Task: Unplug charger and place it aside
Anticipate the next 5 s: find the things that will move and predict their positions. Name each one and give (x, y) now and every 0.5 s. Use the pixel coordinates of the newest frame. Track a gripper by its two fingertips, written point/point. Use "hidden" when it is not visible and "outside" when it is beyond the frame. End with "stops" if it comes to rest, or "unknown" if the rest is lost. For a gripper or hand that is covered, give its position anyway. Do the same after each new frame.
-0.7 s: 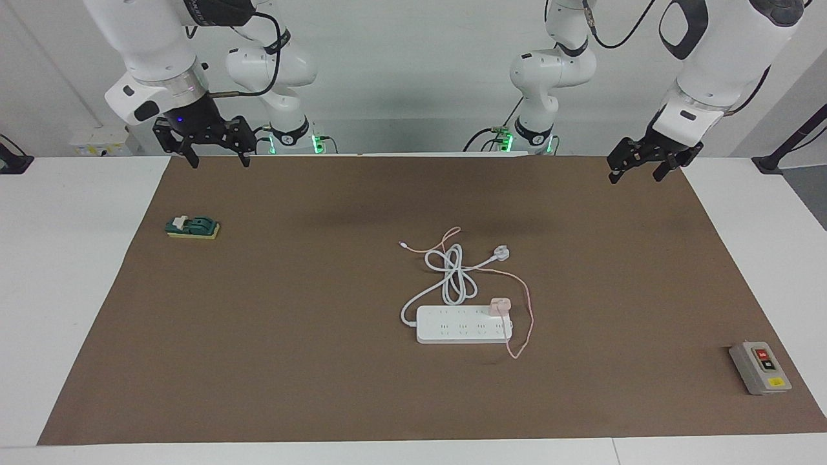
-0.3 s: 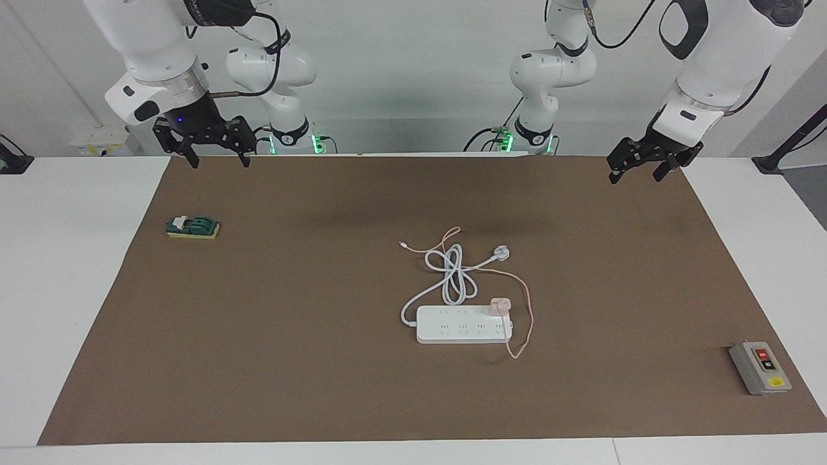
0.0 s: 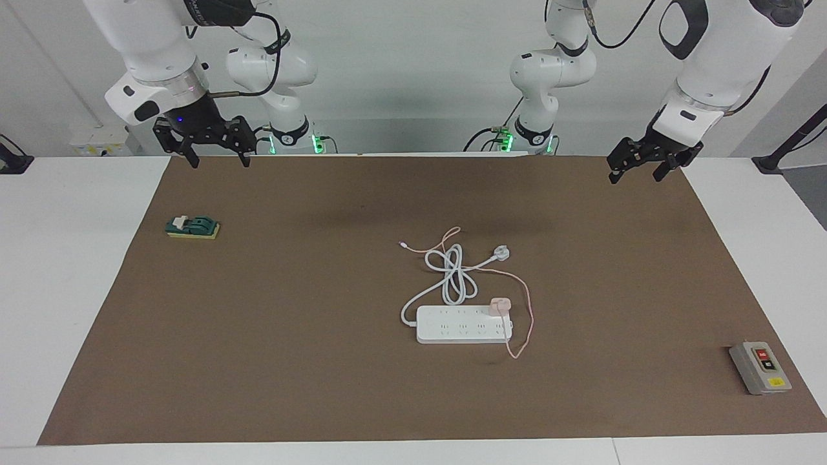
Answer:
pink charger: (500, 306) (500, 306) (500, 306) (500, 306) (500, 306) (500, 306) (500, 306) (500, 306) (500, 306) (500, 305) (541, 284)
robot's left gripper: (615, 180)/(656, 177) (615, 180)/(656, 177) (619, 184)/(657, 177) (592, 233)/(610, 207) (564, 289)/(560, 252) (527, 327)/(520, 291) (501, 326)/(497, 291) (499, 316)/(497, 300) (499, 315)/(498, 304) (504, 309)/(503, 298) (556, 286)/(554, 275)
robot's right gripper: (198, 164)/(246, 163) (199, 163)/(246, 164) (235, 176)/(273, 184) (332, 204)/(354, 226) (394, 234)/(400, 267) (438, 284)/(443, 320) (446, 301)/(453, 335) (439, 304)/(448, 338) stops

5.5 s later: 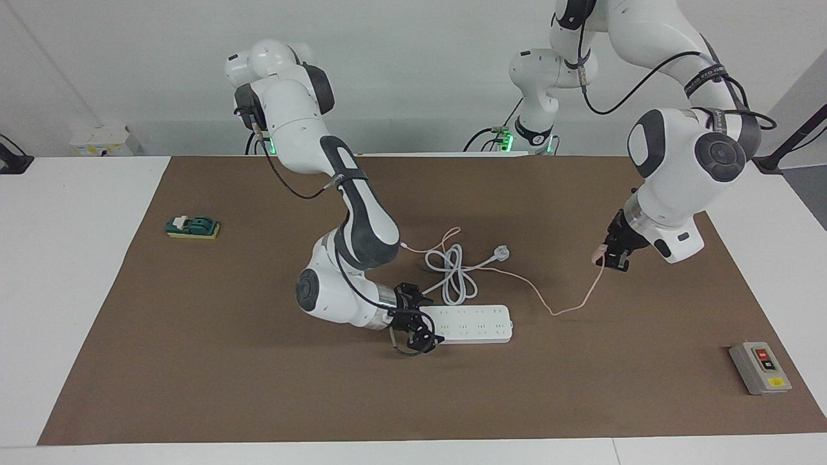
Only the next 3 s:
pink charger: (602, 254) (618, 262) (628, 273) (629, 284) stops
robot's left gripper: (604, 262)/(605, 252) (631, 252)/(636, 244) (631, 264)/(647, 244) (638, 251)/(663, 233) (635, 195)/(671, 186) (626, 187)/(665, 183) (624, 188)/(663, 185)
robot's right gripper: (430, 305)/(440, 338) (375, 279)/(390, 313) (269, 242)/(311, 251) (190, 205)/(243, 200) (175, 168)/(225, 166) stops

